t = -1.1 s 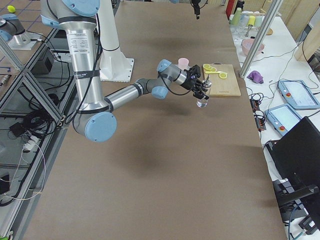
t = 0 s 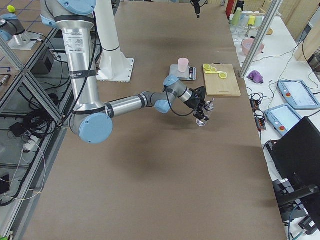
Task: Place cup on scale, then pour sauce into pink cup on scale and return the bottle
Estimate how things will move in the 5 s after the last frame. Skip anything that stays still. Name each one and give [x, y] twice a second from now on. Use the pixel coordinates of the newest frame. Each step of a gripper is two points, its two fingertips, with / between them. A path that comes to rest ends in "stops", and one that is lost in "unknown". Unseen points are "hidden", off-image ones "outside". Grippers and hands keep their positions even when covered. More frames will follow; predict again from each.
clear glass sauce bottle with metal spout: [205, 114] [203, 120] [202, 123] [201, 124] [199, 125] [198, 126] stops
robot's right gripper: [209, 112]/[208, 120] [207, 119]/[206, 126] [206, 121]/[205, 129] [205, 122]/[204, 129] [203, 124]/[202, 131] [202, 124]/[201, 131] [199, 123]/[198, 133] [195, 125]/[193, 135] [186, 121]/[184, 133] [179, 109]/[177, 122] [184, 105]/[185, 118]

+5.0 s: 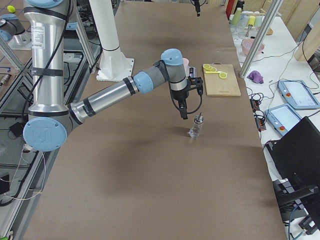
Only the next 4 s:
robot's left gripper: [197, 14]/[198, 19] [200, 5]/[200, 11] outside/[197, 0] outside outside stops
robot's right gripper: [184, 105]/[185, 119] [185, 114]/[189, 128] [182, 134]/[186, 151] [176, 151]/[178, 170] [177, 154]/[178, 172] [179, 152]/[181, 171] [181, 152]/[182, 170] [181, 151]/[182, 170] [182, 149]/[183, 167]

